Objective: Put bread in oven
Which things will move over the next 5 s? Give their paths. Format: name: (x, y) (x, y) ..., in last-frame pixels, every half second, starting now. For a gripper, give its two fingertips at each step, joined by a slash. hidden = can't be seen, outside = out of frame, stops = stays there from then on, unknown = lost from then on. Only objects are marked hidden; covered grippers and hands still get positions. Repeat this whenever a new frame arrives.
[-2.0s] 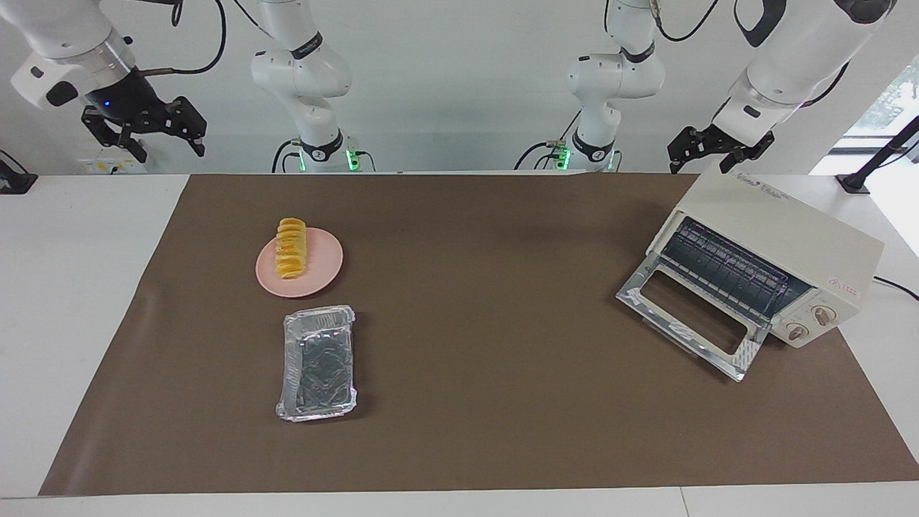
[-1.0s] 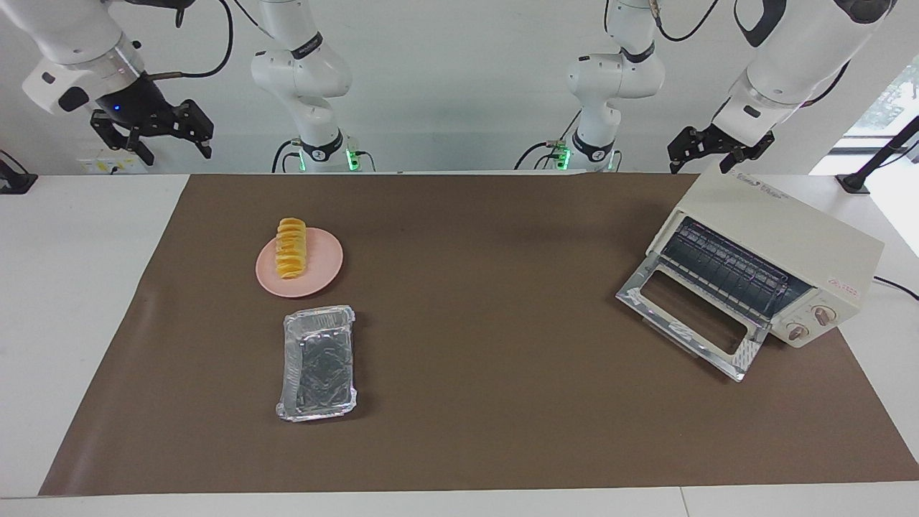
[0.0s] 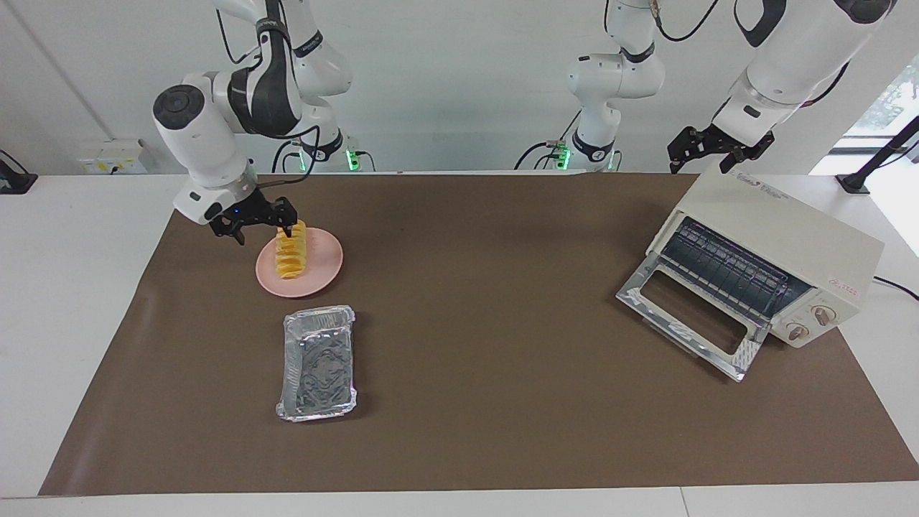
yellow ridged bread loaf: (292, 247) (292, 247) (292, 247) (292, 247) (294, 248) (293, 247) (277, 252) (265, 274) (281, 317) (294, 339) (307, 352)
robot's right gripper: (240, 238)/(283, 231) (265, 269)/(305, 261) (269, 272)/(307, 261) (271, 272)/(309, 262) (283, 271)/(301, 266) (289, 268)/(295, 267) (272, 268)/(277, 267) (256, 292)/(261, 291) (272, 343)/(277, 342) (288, 366)/(293, 365) (297, 379)/(302, 379)

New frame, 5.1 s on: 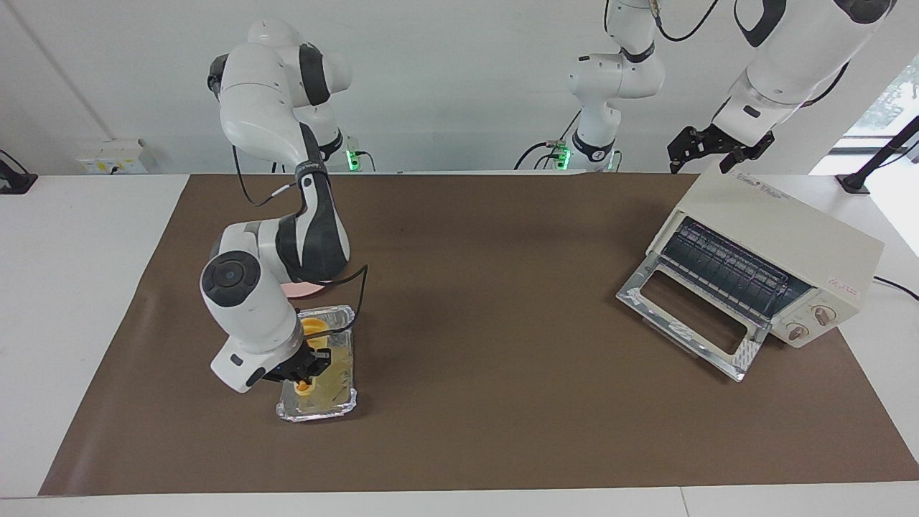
yellow ridged bread loaf: (310, 355) (320, 366) (327, 369) (332, 373) (332, 373) (332, 373) (332, 373) (332, 371) (356, 350) (462, 311) (502, 311)
aluminium foil tray: (317, 363) (317, 363) (317, 363) (320, 363) (320, 363) (320, 363) (320, 363) (322, 361) (349, 339) (459, 299) (499, 301)
robot's right gripper: (302, 382)/(307, 381) (312, 392)/(317, 391) (318, 393)/(325, 392) (292, 381)/(336, 374) (251, 376)/(299, 372) (258, 380)/(303, 375) (279, 374)/(297, 372) (290, 369)/(291, 369) (308, 344)/(309, 343) (424, 304)/(424, 304) (467, 305)/(468, 305)

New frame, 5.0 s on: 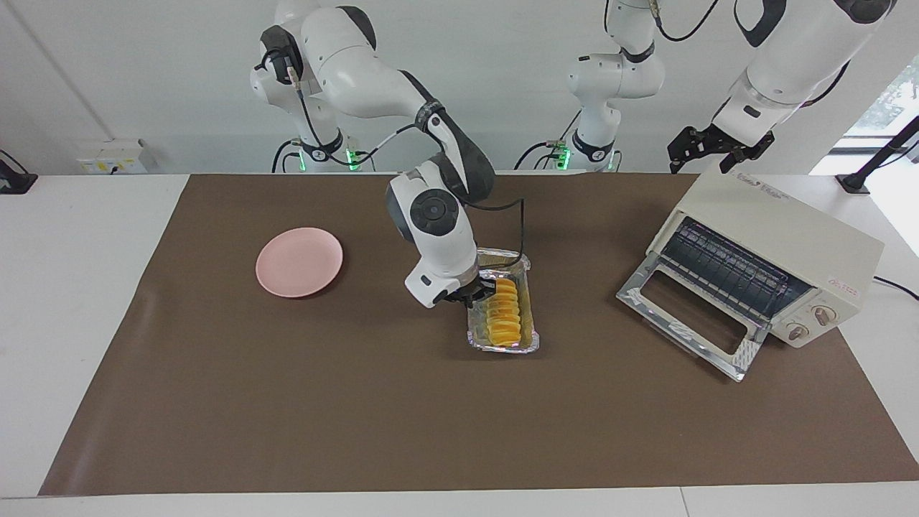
yellow ridged bread loaf: (504, 312) (502, 304) (497, 311) (497, 313) (497, 313) (497, 313) (497, 313) (497, 313) (497, 313) (494, 313) (539, 318)
aluminium foil tray: (501, 302) (499, 294) (494, 301) (492, 303) (492, 303) (492, 303) (492, 303) (492, 303) (492, 303) (491, 303) (537, 309)
robot's left gripper: (677, 170)/(723, 169) (677, 170)/(723, 169) (677, 170)/(723, 169) (677, 170)/(723, 169) (672, 166)/(719, 165) (622, 168)/(673, 172) (470, 255)/(515, 261) (436, 290)/(476, 295) (448, 300)/(476, 302) (462, 299)/(462, 299) (495, 297)/(496, 297)
robot's right gripper: (467, 305)/(468, 305) (470, 294)/(470, 294) (463, 303)/(464, 303) (453, 305)/(467, 307) (417, 306)/(455, 317) (284, 304)/(328, 309) (196, 271)/(248, 268) (149, 215)/(203, 210) (148, 205)/(200, 201) (146, 199)/(199, 195) (148, 197)/(201, 193)

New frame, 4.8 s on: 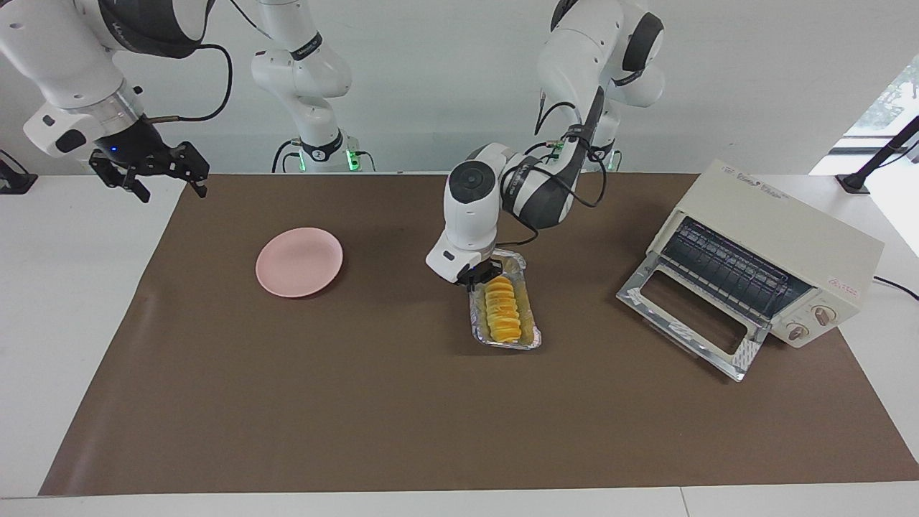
yellow ridged bread loaf: (503, 309) (600, 334) (711, 329) (763, 316) (753, 303) (734, 288) (736, 279) stops
aluminium foil tray: (503, 300) (595, 324) (702, 317) (754, 306) (745, 295) (728, 283) (732, 277) stops
robot's left gripper: (472, 291)/(472, 291) (564, 321)/(564, 321) (664, 322)/(664, 321) (719, 313)/(719, 313) (711, 303)/(711, 302) (697, 294)/(697, 293) (710, 286)/(711, 285) (708, 283)/(709, 282) (709, 287)/(711, 283) (703, 305)/(729, 281) (685, 315)/(722, 293)

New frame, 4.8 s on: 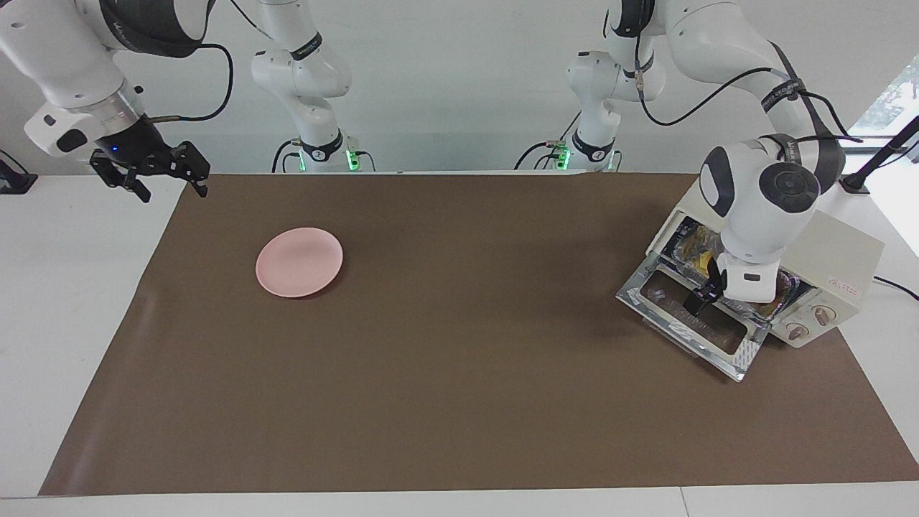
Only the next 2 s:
robot's left gripper: (697, 314)/(730, 290) (672, 294)/(719, 283) (674, 234)/(725, 236) (667, 200)/(716, 204) (664, 193)/(714, 195)

